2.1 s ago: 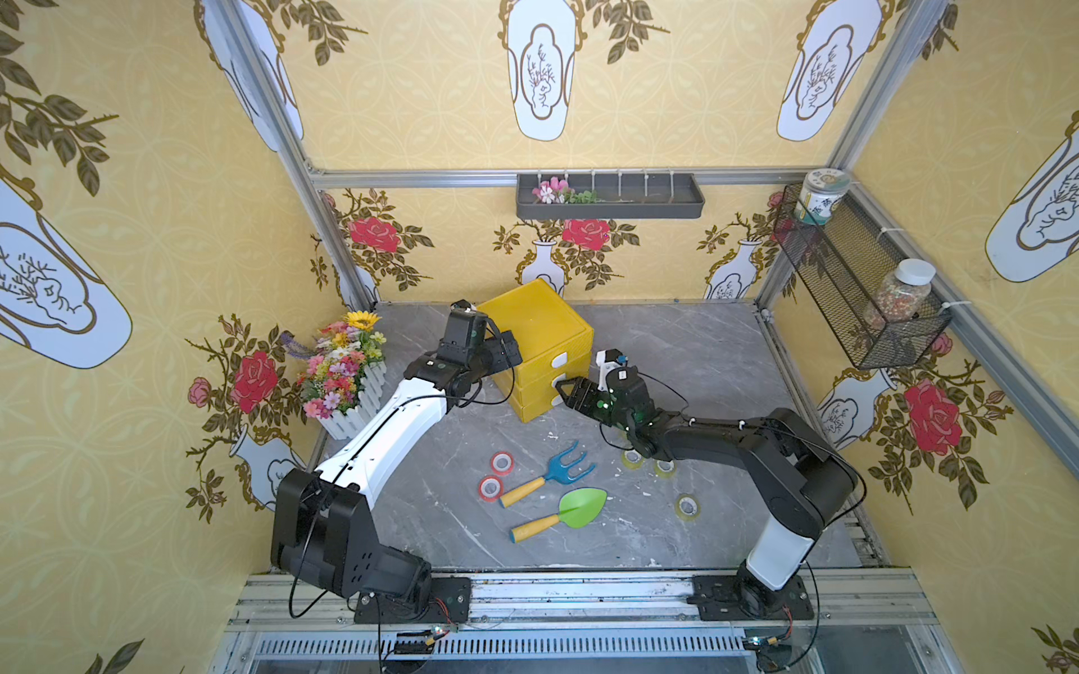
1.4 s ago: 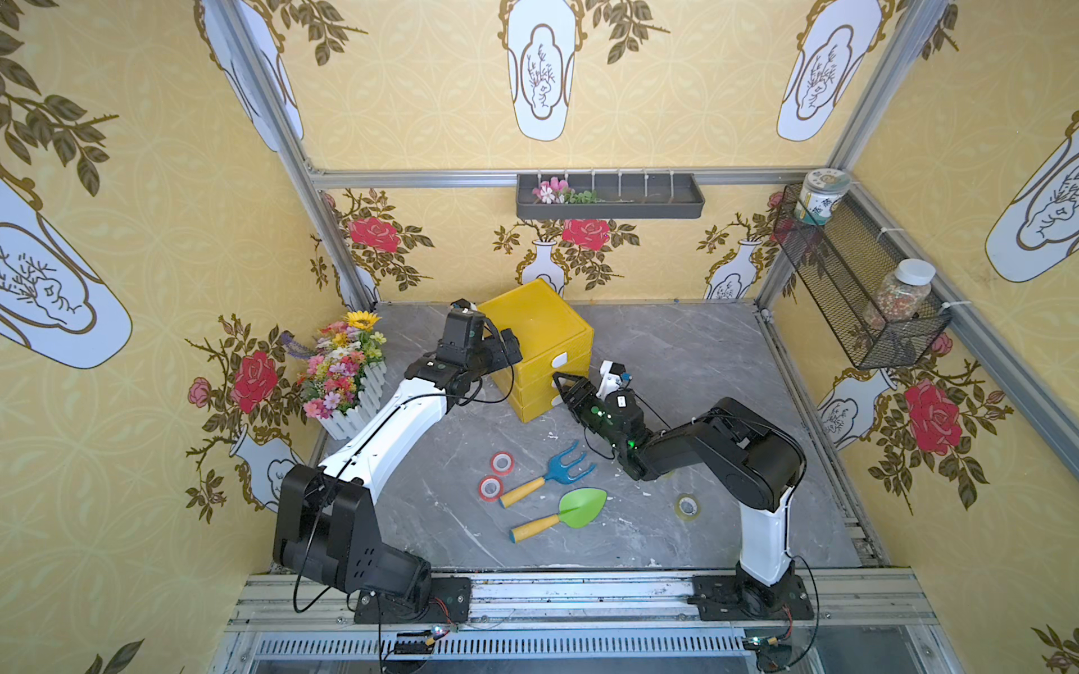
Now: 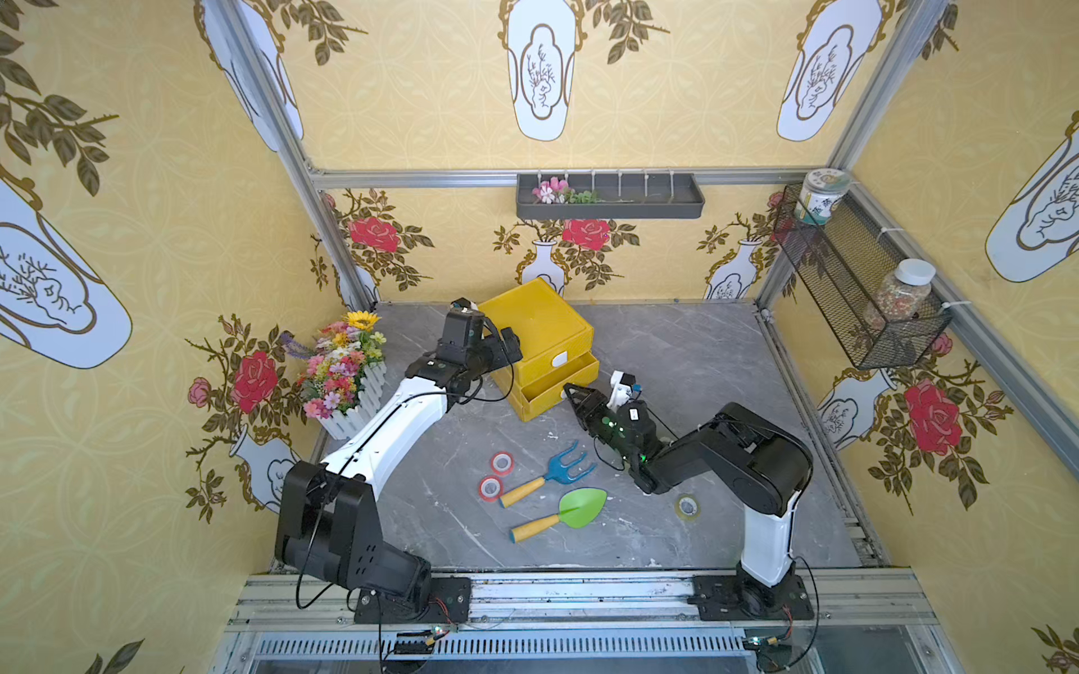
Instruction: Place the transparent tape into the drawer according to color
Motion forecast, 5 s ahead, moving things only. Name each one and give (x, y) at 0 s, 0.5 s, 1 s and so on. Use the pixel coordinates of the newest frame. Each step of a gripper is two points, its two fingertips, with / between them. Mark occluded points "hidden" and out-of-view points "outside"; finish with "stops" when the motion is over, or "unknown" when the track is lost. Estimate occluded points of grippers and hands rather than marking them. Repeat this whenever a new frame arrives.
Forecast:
robot's left gripper: (479, 355)/(517, 341) (480, 355)/(517, 341) (481, 355)/(518, 341) (481, 355)/(518, 340) (475, 360)/(514, 346) (469, 367)/(506, 349) (467, 389)/(503, 371) (469, 394)/(506, 376) stops
robot's right gripper: (566, 386)/(570, 394) (571, 402)/(575, 410) (577, 412)/(580, 419) (579, 418)/(585, 432) (596, 418)/(609, 432) (634, 456)/(664, 466) (653, 468)/(685, 476) (650, 463)/(678, 470) (654, 465)/(675, 470) (655, 445)/(675, 451) (601, 387)/(621, 388)

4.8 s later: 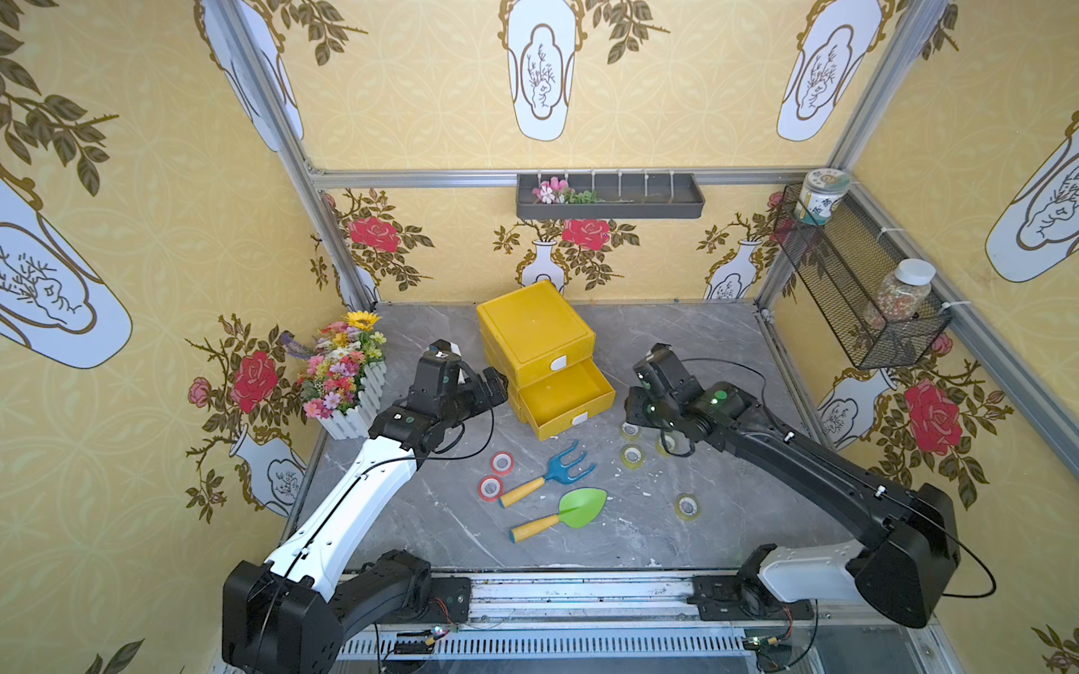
yellow drawer with white handle: (565, 396) (565, 396) (565, 396) (565, 396) (565, 396) (592, 398) (595, 401) (593, 404) (591, 402) stops
yellow transparent tape roll: hidden hidden hidden (578, 398) (578, 398) hidden (614, 403) (612, 403) (609, 403) stops
robot's left gripper: (469, 397)/(506, 380) (469, 399)/(506, 381) (471, 400)/(508, 383) (481, 400)/(518, 385) (553, 419)/(593, 417) (617, 436)/(655, 449) (581, 412)/(622, 421) (496, 395)/(522, 386) (484, 391)/(500, 381) (489, 362)/(504, 350) (470, 344)/(490, 327)
robot's right gripper: (626, 404)/(647, 407) (573, 381)/(592, 380) (566, 382)/(591, 380) (585, 377)/(618, 376) (667, 408)/(701, 421) (696, 424)/(728, 445) (657, 422)/(685, 435) (636, 434)/(664, 441) (636, 427)/(664, 434) (637, 429)/(666, 436) (613, 403)/(633, 405)

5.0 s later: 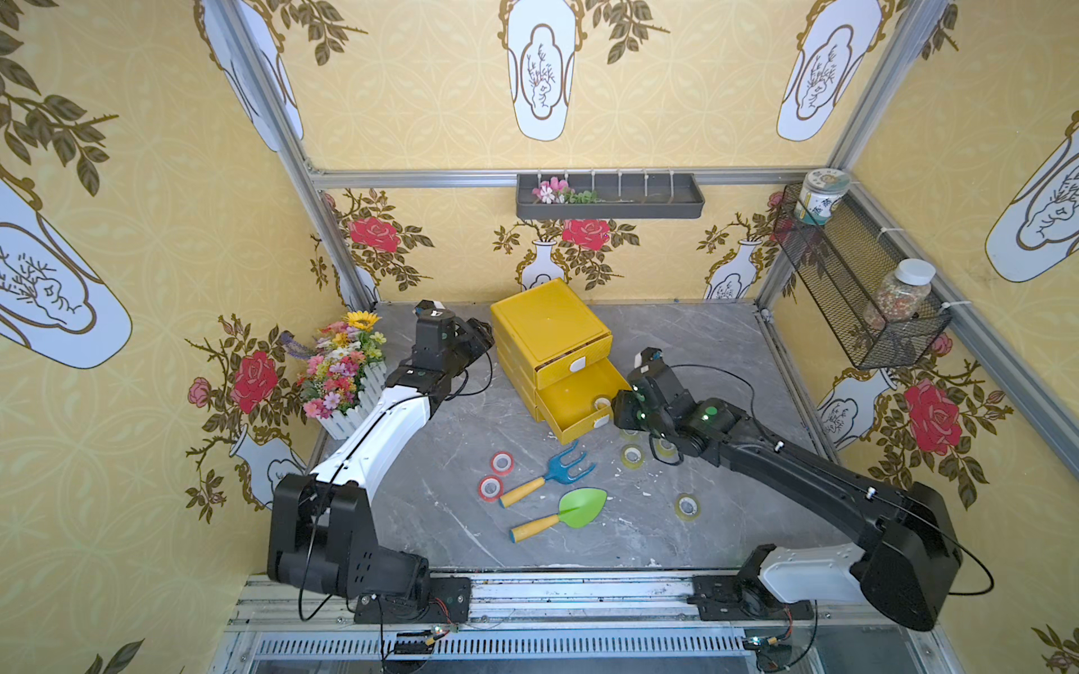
robot's left gripper: (470, 344)/(490, 327) (468, 373)/(490, 355) (474, 382)/(497, 366) (538, 403)/(569, 399) (618, 437)/(651, 443) (622, 448)/(651, 457) (628, 452)/(649, 461) (629, 450)/(648, 459) (626, 401)/(647, 407) (549, 394)/(570, 397) (539, 395)/(565, 398)
robot's right gripper: (613, 403)/(633, 405) (566, 375)/(581, 375) (543, 366)/(565, 366) (625, 379)/(657, 385) (688, 404)/(723, 419) (699, 406)/(735, 423) (702, 405)/(738, 423) (703, 403)/(739, 421) (703, 401)/(739, 419) (701, 401)/(737, 419) (688, 412)/(724, 427)

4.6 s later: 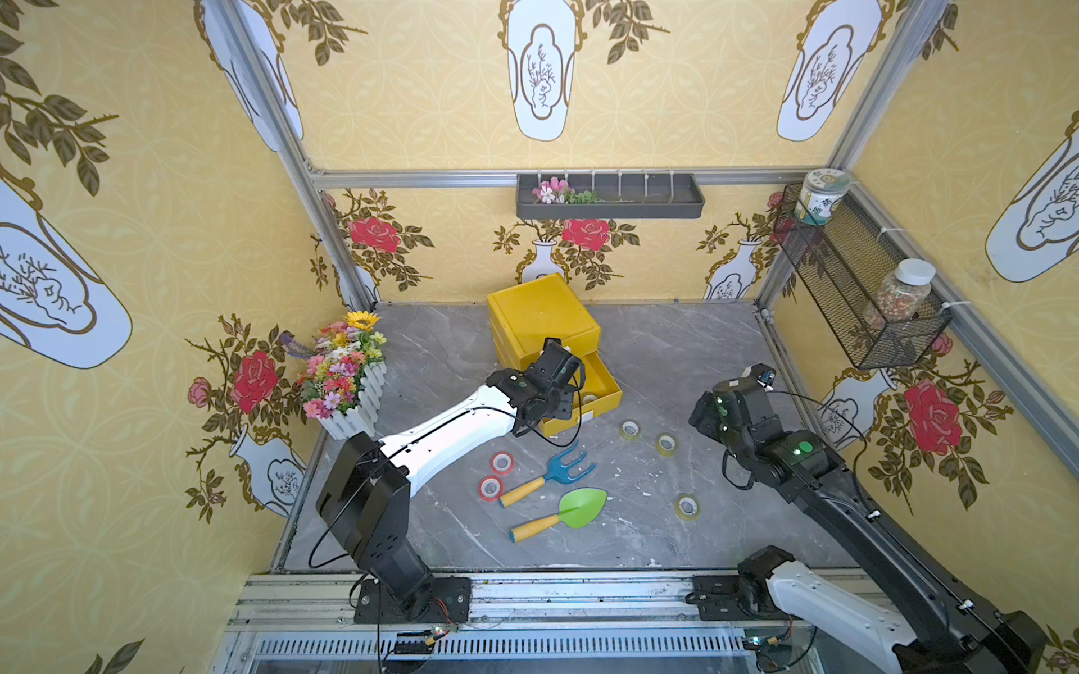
yellow transparent tape roll: (666, 445) (666, 445) (666, 445) hidden hidden hidden hidden hidden hidden (604, 391) (604, 391)
robot's left gripper: (544, 396)/(566, 399) (537, 394)/(566, 398) (525, 378)/(570, 379) (497, 402)/(540, 396) (494, 403)/(537, 395) (494, 402)/(537, 394) (492, 403)/(535, 394) (489, 404)/(532, 395) (492, 404)/(535, 395) (507, 406)/(548, 398) (599, 428)/(639, 437)
robot's right gripper: (699, 402)/(735, 420) (685, 416)/(721, 431) (671, 437)/(708, 450) (656, 438)/(690, 449) (653, 441)/(681, 449) (657, 439)/(676, 444) (657, 399)/(676, 405) (585, 378)/(603, 377) (575, 382)/(598, 379) (586, 372)/(620, 371) (682, 390)/(717, 406)

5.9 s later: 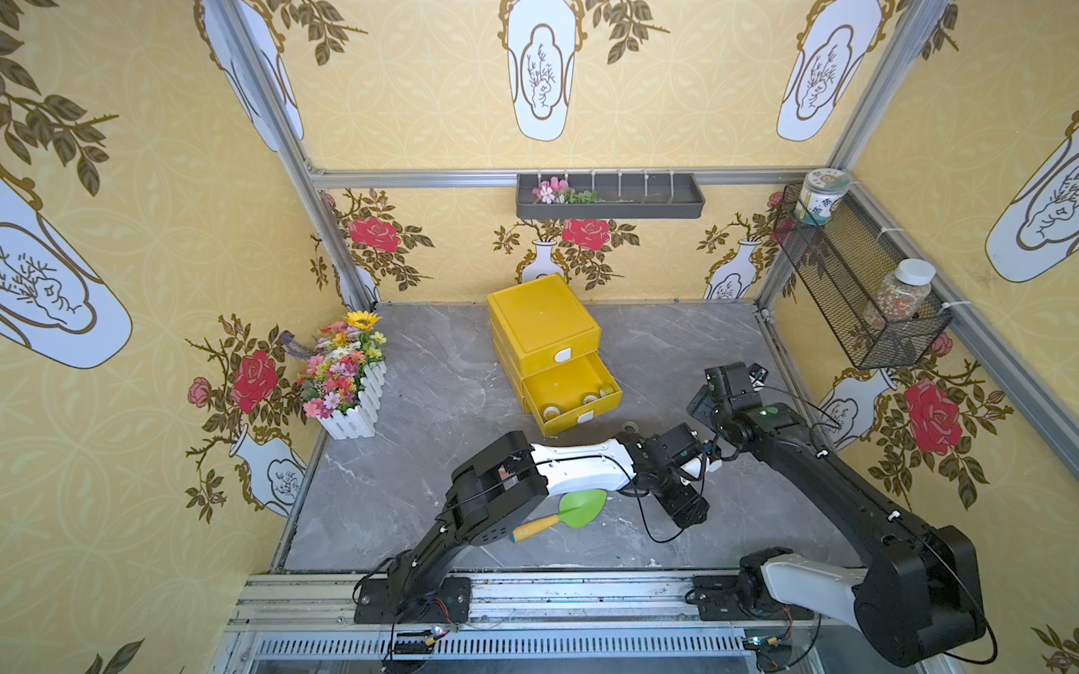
robot's left gripper: (678, 488)/(704, 520) (684, 497)/(701, 527) (687, 500)/(698, 522) (667, 448)/(682, 466) (612, 381)/(633, 391) (546, 382)/(569, 385) (537, 380)/(569, 381) (526, 376)/(571, 375) (497, 388)/(543, 386) stops
robot's right gripper: (699, 402)/(732, 424) (702, 401)/(735, 423) (702, 399)/(735, 422) (700, 398)/(732, 421) (697, 396)/(729, 419) (696, 398)/(728, 421) (696, 398)/(728, 420) (689, 402)/(721, 423) (635, 427)/(671, 434) (618, 436)/(654, 438) (618, 432)/(649, 434)

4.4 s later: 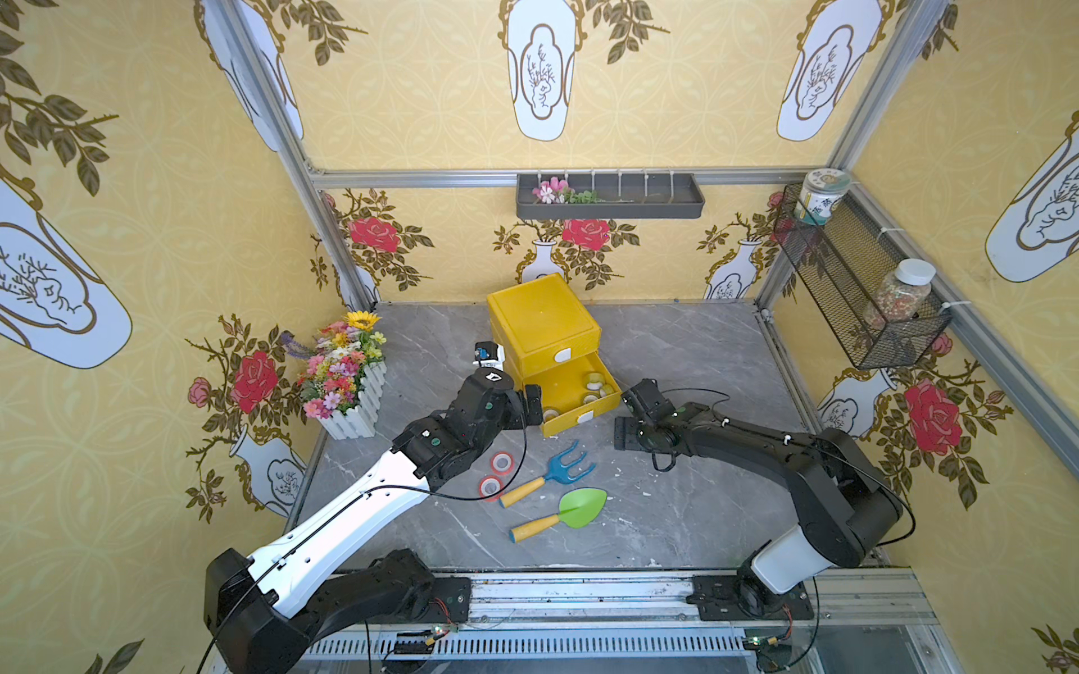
robot's left gripper: (493, 392)/(539, 389) (494, 394)/(540, 392) (495, 394)/(541, 392) (496, 394)/(541, 392) (496, 395)/(542, 393) (497, 395)/(542, 393) (493, 393)/(539, 390) (479, 390)/(526, 385) (479, 391)/(525, 385) (475, 371)/(521, 362) (493, 343)/(523, 334)
robot's right gripper: (618, 436)/(655, 438) (618, 433)/(649, 435) (626, 432)/(649, 434) (630, 426)/(653, 429) (644, 425)/(664, 429) (656, 401)/(675, 406) (622, 376)/(642, 377) (548, 391)/(566, 386) (540, 394)/(568, 387) (557, 387)/(587, 382) (576, 400)/(605, 396)

